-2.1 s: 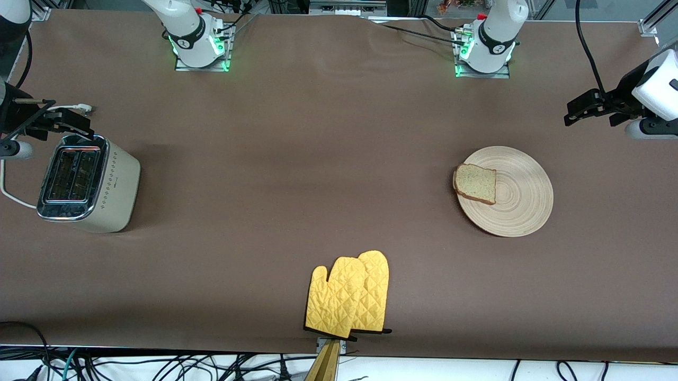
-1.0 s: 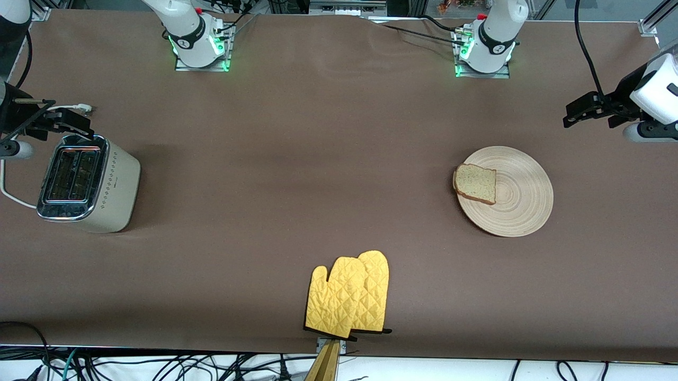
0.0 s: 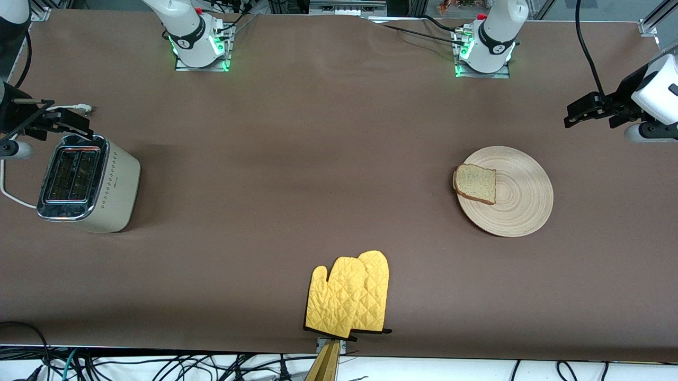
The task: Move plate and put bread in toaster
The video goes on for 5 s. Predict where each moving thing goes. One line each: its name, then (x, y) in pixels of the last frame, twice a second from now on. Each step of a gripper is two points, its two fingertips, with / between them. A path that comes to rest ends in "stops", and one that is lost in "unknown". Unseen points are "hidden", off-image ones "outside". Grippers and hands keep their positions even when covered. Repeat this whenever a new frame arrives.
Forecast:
robot's left gripper: (567, 124)/(608, 123) (567, 124)/(608, 123) (567, 124)/(608, 123) (567, 124)/(608, 124) (567, 124)/(608, 124) (567, 125)/(608, 125) (566, 127)/(607, 126) (566, 129)/(607, 129) (589, 165)/(623, 166) (600, 179)/(622, 182) (583, 184)/(600, 188)

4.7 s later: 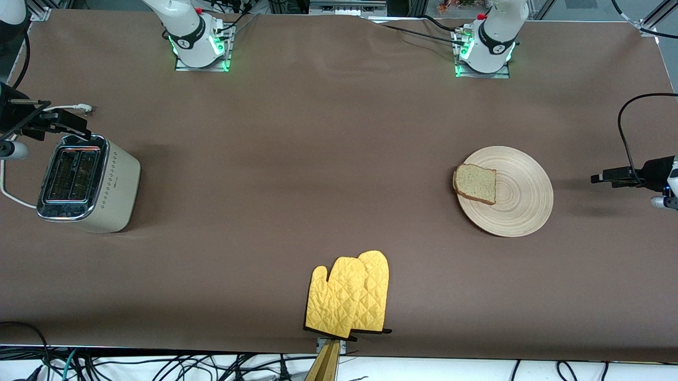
round wooden plate: (505, 190) (505, 190) (505, 190) (505, 190) (505, 190) (503, 190) (500, 190) (495, 193) (477, 194) (452, 196) (408, 197)
slice of bread: (476, 183) (476, 183) (476, 183) (476, 183) (476, 183) (473, 183) (471, 183) (465, 185) (447, 186) (422, 185) (379, 188)
robot's left gripper: (593, 180)/(612, 184) (579, 185)/(594, 189) (559, 185)/(567, 191) (549, 182)/(553, 188) (539, 184)/(542, 190) (528, 186)/(529, 188) (527, 187)/(527, 188) (523, 188)/(524, 189) (507, 194)/(507, 195) (485, 196)/(485, 196) (439, 199)/(439, 200)

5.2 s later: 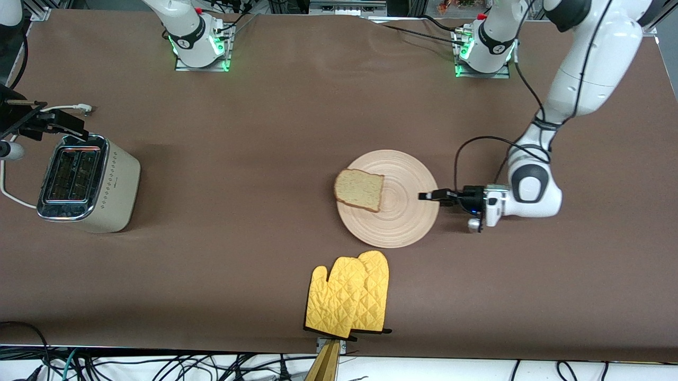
round wooden plate: (388, 198) (345, 195) (326, 188) stops
slice of bread: (359, 189) (317, 191) (298, 186) stops
robot's left gripper: (418, 196)/(419, 197) (369, 189)/(370, 189) (353, 182)/(354, 182) (353, 182)/(355, 183) (358, 187)/(363, 189) (414, 199)/(421, 202) (478, 195)/(491, 198) (507, 182)/(530, 184) (546, 162)/(576, 162) (557, 146)/(591, 144) (552, 139)/(591, 135)
robot's right gripper: (43, 136)/(85, 137) (43, 136)/(85, 137) (43, 137)/(85, 137) (49, 139)/(91, 139) (56, 144)/(97, 144) (92, 151)/(126, 152) (173, 170)/(206, 173) (223, 188)/(252, 190) (249, 180)/(277, 184) (256, 178)/(284, 181) (259, 178)/(284, 180)

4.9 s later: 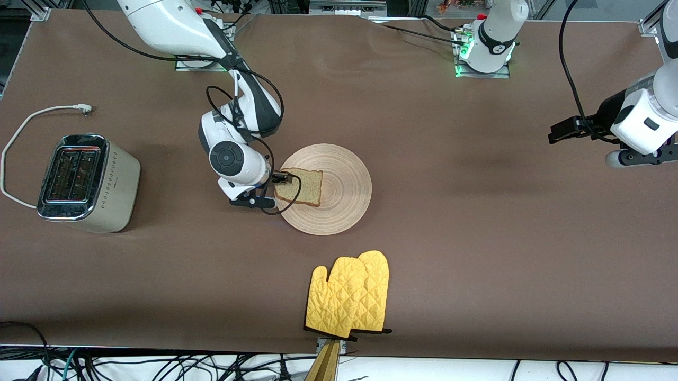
slice of bread: (299, 186) (299, 186) (299, 186) (299, 186) (299, 186) (300, 186) (302, 186) (300, 188) (250, 189) (182, 175) (132, 175)
robot's left gripper: (552, 139)/(590, 135) (566, 140)/(606, 135) (554, 137)/(594, 134) (553, 125)/(594, 122) (552, 125)/(592, 122) (550, 126)/(591, 123) (549, 129)/(590, 125) (547, 130)/(587, 126) stops
robot's right gripper: (258, 178)/(284, 180) (264, 178)/(287, 180) (269, 179)/(285, 180) (270, 179)/(286, 180) (271, 178)/(287, 179) (275, 178)/(286, 179) (280, 179)/(282, 179) (280, 182)/(281, 182) (242, 179)/(243, 179) (135, 157)/(137, 157) (42, 144)/(44, 144)

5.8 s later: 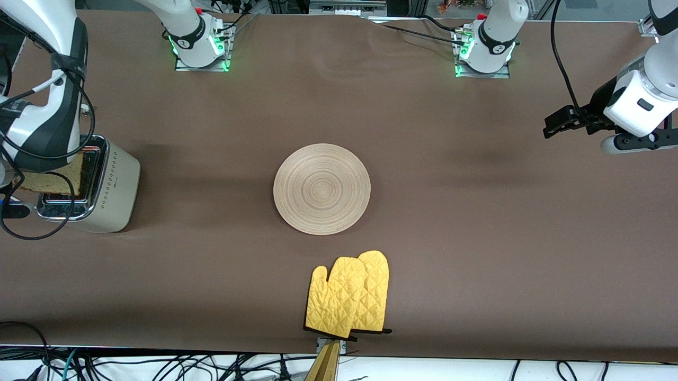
slice of bread: (53, 174) (58, 177) (61, 179) (64, 181) (63, 178) (70, 180) (72, 180) (73, 179) (75, 179) stops
robot's right gripper: (17, 160)/(19, 161) (24, 164)/(25, 164) (31, 164)/(33, 164) (31, 162)/(33, 162) (28, 166)/(30, 166) (36, 172)/(38, 172) (35, 168)/(37, 168) (38, 162)/(40, 163) (48, 162)/(49, 163) (58, 169)/(60, 169) (59, 171)/(76, 174)

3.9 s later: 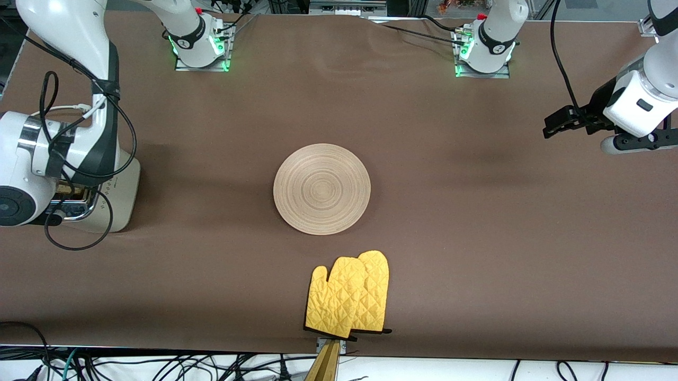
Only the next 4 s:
robot's right gripper: (45, 162)/(47, 162) (55, 168)/(57, 169) (62, 171)/(70, 172) (36, 172)/(77, 177) (44, 149)/(93, 153) (80, 153)/(123, 153) (92, 152)/(134, 148) (44, 145)/(88, 142) (38, 138)/(83, 135)

